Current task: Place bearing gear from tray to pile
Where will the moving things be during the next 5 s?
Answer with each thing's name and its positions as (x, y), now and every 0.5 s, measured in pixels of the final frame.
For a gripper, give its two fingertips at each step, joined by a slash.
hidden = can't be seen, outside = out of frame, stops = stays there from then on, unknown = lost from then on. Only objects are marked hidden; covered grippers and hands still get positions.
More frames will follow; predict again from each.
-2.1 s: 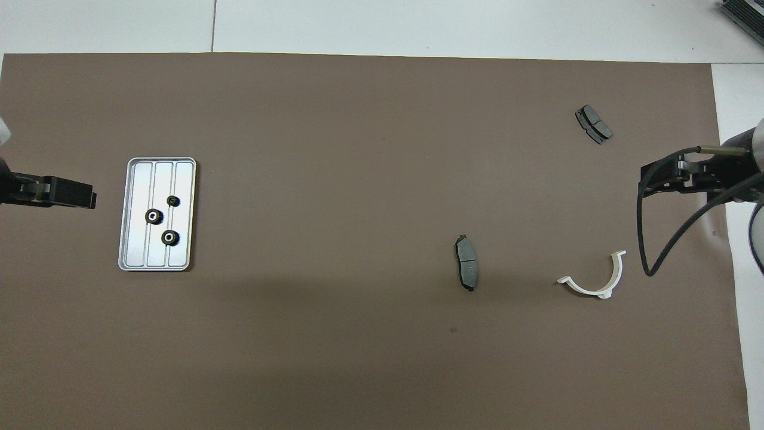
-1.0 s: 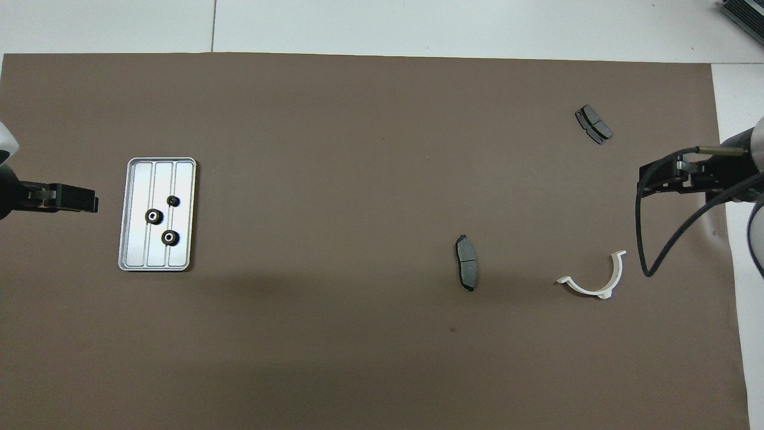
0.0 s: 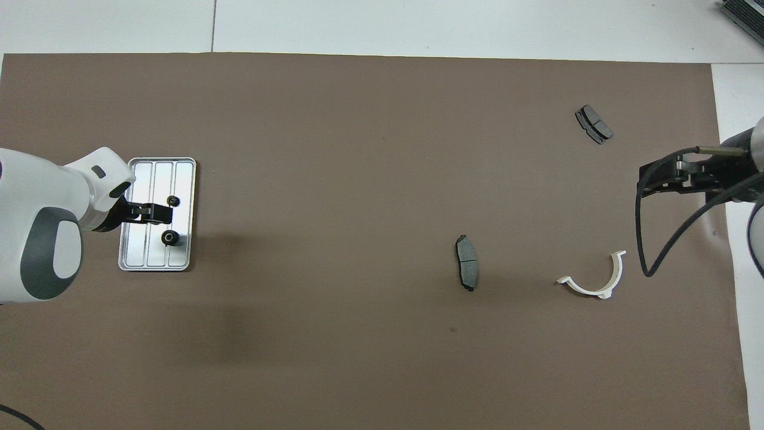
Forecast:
black bearing gear: (171, 238) (171, 238) (171, 238) (171, 238) (171, 238) (182, 209) (275, 214) hidden hidden (345, 232) (345, 232)
robot's left gripper: (165, 216)/(118, 215) (178, 231)/(135, 231) (179, 232)/(146, 232) (179, 232)/(156, 232) (176, 231)/(161, 232) (181, 201)/(165, 201) (281, 205)/(266, 205) (350, 226)/(335, 224) (357, 218)/(326, 214) (282, 172)/(239, 175) (198, 168)/(159, 173)
robot's right gripper: (707, 197)/(642, 189) (707, 197)/(642, 189) (707, 197)/(642, 189) (707, 197)/(642, 189) (707, 197)/(642, 189) (707, 197)/(642, 189) (707, 197)/(642, 189) (709, 197)/(644, 189) (713, 197)/(648, 188) (662, 183)/(598, 180) (517, 185)/(462, 179)

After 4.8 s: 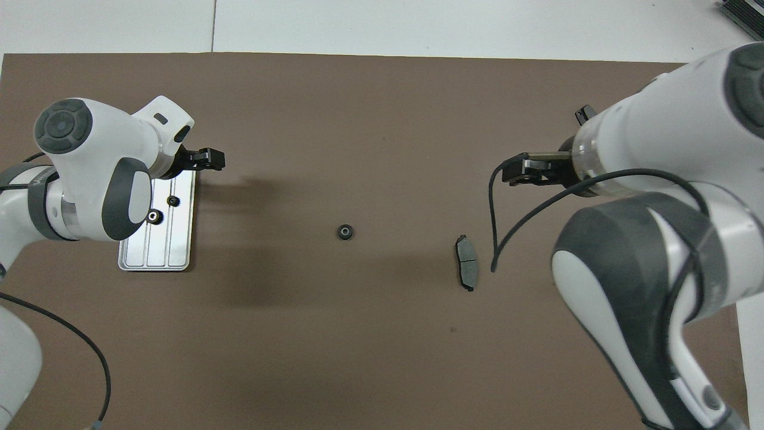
black bearing gear: (345, 232) (345, 232) hidden hidden hidden hidden hidden hidden hidden hidden (578, 190)
small black bearing gear: (173, 201) (173, 201) (173, 201) (173, 201) (171, 193) (181, 175) (252, 183) (308, 202) (332, 219) (346, 229) (346, 229)
robot's left gripper: (217, 163)/(175, 168) (185, 179)/(152, 184) (181, 191)/(159, 195) (177, 198)/(164, 200) (173, 191)/(162, 192) (189, 173)/(178, 175) (257, 181)/(247, 184) (317, 201)/(307, 203) (358, 223)/(340, 225) (326, 193)/(286, 202) (202, 168)/(162, 178)
robot's right gripper: (574, 182)/(515, 178) (449, 192)/(400, 186) (389, 217)/(345, 214) (370, 219)/(328, 218) (359, 227)/(328, 227) (359, 230)/(333, 230) (359, 220)/(344, 220) (434, 181)/(419, 179) (512, 178)/(496, 178) (570, 180)/(555, 182) (595, 185)/(574, 187)

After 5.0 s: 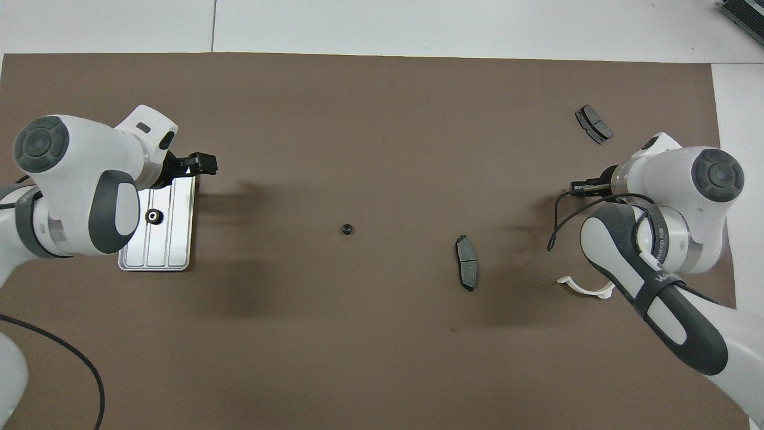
small black bearing gear: (346, 229) (346, 229) (346, 229) (346, 229) hidden hidden hidden hidden hidden (507, 180) (522, 195)
black bearing gear: (154, 216) (154, 216) (154, 216) (154, 216) (154, 216) (154, 216) (154, 216) (155, 215) (173, 193) (262, 200) (331, 220)
robot's left gripper: (210, 167)/(169, 178) (179, 187)/(144, 194) (169, 201)/(138, 207) (168, 214)/(143, 218) (162, 215)/(143, 218) (156, 207)/(136, 210) (159, 205)/(138, 208) (157, 206)/(142, 208) (160, 188)/(145, 190) (275, 187)/(260, 190) (346, 216)/(331, 217)
robot's right gripper: (594, 185)/(576, 187) (571, 177)/(529, 178) (477, 193)/(433, 191) (396, 212)/(352, 212) (362, 216)/(323, 218) (357, 230)/(328, 231) (361, 223)/(337, 223) (354, 224)/(343, 224) (397, 176)/(386, 175) (500, 165)/(488, 164) (540, 193)/(530, 193)

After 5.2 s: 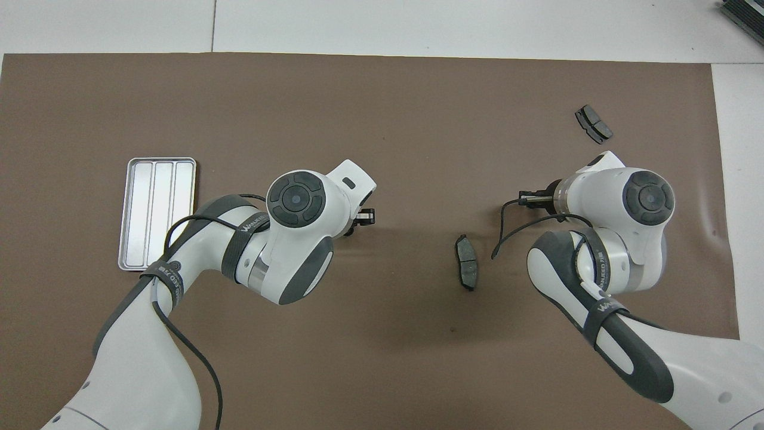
black bearing gear: (347, 227) (347, 227) (347, 227) (347, 227) hidden hidden hidden hidden hidden hidden (515, 130)
robot's left gripper: (354, 219)/(337, 220) (334, 183)/(294, 187) (222, 157)/(174, 162) (116, 184)/(57, 189) (111, 187)/(48, 191) stops
robot's right gripper: (541, 197)/(528, 197) (556, 190)/(516, 190) (502, 181)/(457, 180) (425, 194)/(380, 192) (376, 211)/(333, 211) (371, 213)/(331, 214) (361, 222)/(334, 223) (356, 218)/(341, 219) (403, 175)/(388, 174) (464, 143)/(449, 144) (526, 122)/(510, 124)

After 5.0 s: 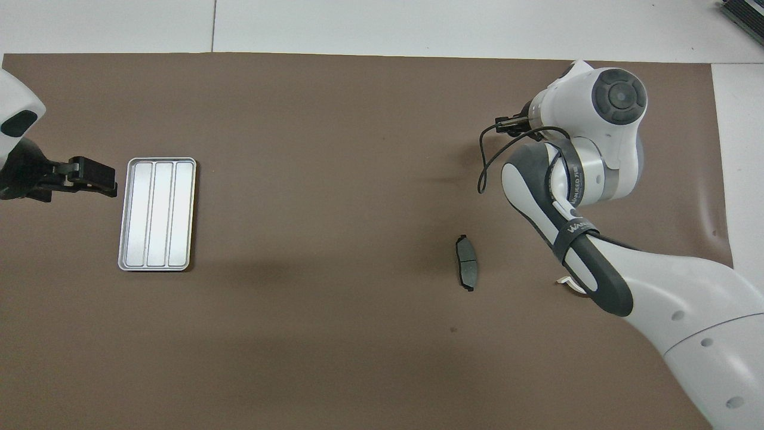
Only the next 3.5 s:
black bearing gear: (513, 131) (533, 115) (521, 112) stops
robot's right gripper: (522, 124)/(507, 126) (541, 107)/(526, 109) (539, 101)/(516, 103) (557, 101)/(516, 105) (603, 134)/(553, 135) (679, 172)/(620, 172) (704, 204)/(640, 203) (709, 204)/(643, 204)

